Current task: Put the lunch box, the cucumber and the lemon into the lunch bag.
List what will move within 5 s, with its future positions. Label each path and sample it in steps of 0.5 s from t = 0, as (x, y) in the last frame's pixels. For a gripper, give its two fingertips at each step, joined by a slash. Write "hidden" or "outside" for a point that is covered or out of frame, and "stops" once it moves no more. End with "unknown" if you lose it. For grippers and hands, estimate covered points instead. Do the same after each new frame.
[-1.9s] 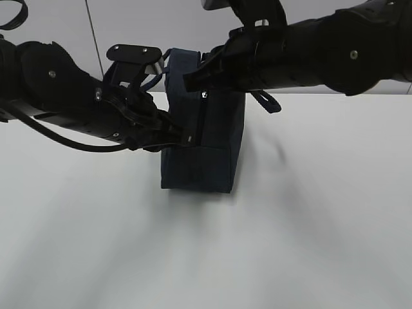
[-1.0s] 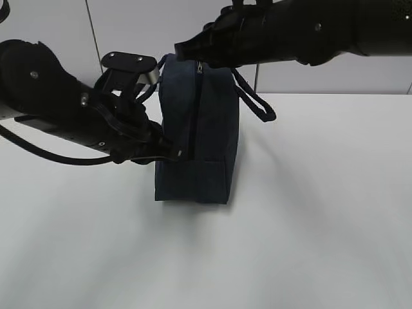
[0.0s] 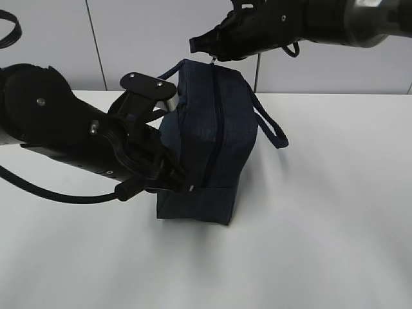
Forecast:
dark blue lunch bag: (206, 140) (208, 143) (208, 145) (208, 146) (206, 148) (205, 150) (204, 158) (203, 163) (199, 172) (195, 179) (191, 185)
robot's left gripper: (186, 177)/(186, 177) (186, 180)/(192, 182) (164, 108)/(188, 105) (173, 83)/(194, 75) (187, 100)/(207, 93) (200, 110)/(200, 110) (199, 121)/(199, 121) (196, 127)/(196, 127) (191, 139)/(191, 139) (187, 136)/(187, 136) (182, 140)/(182, 140)
robot's right gripper: (215, 49)/(215, 49) (215, 59)/(215, 59) (217, 64)/(217, 64) (217, 66)/(217, 66) (217, 67)/(217, 67) (218, 67)/(218, 67) (219, 68)/(219, 68) (226, 68)/(226, 68) (227, 83)/(227, 83) (239, 99)/(239, 99) (236, 114)/(236, 114)

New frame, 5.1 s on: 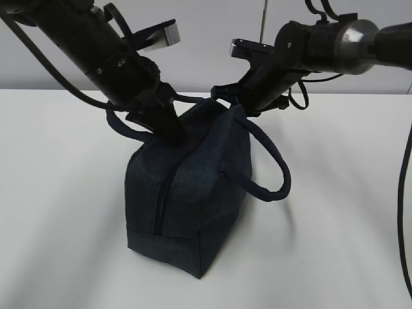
dark blue lunch bag: (190, 186) (189, 186) (189, 185) (186, 183) (185, 181) (181, 178) (176, 171) (173, 165) stops
robot's left gripper: (181, 141)/(181, 141) (180, 141)/(180, 141) (172, 125)/(183, 125) (174, 78)/(191, 77) (178, 104)/(193, 105) (192, 114)/(194, 114) (191, 101)/(193, 101) stops
robot's right gripper: (234, 116)/(234, 116) (233, 118)/(233, 118) (235, 119)/(235, 119) (235, 119)/(235, 119) (234, 119)/(234, 119) (234, 119)/(234, 119) (234, 118)/(234, 118) (234, 117)/(234, 117) (233, 108)/(233, 108) (230, 108)/(240, 110) (225, 88)/(243, 90)

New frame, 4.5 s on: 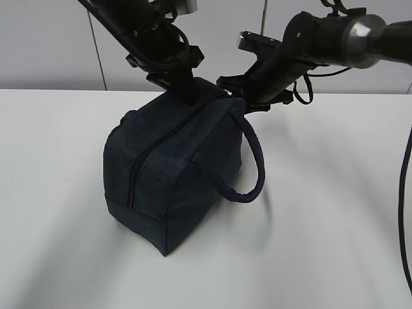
robot's left gripper: (191, 98)/(193, 99) (191, 98)/(193, 99) (181, 98)/(193, 98) (150, 61)/(170, 63) (95, 39)/(119, 45) (9, 16)/(35, 20) outside outside stops
robot's right gripper: (229, 108)/(240, 110) (225, 86)/(244, 89) (243, 73)/(263, 72) (264, 37)/(286, 35) (295, 8)/(322, 5) outside outside stops

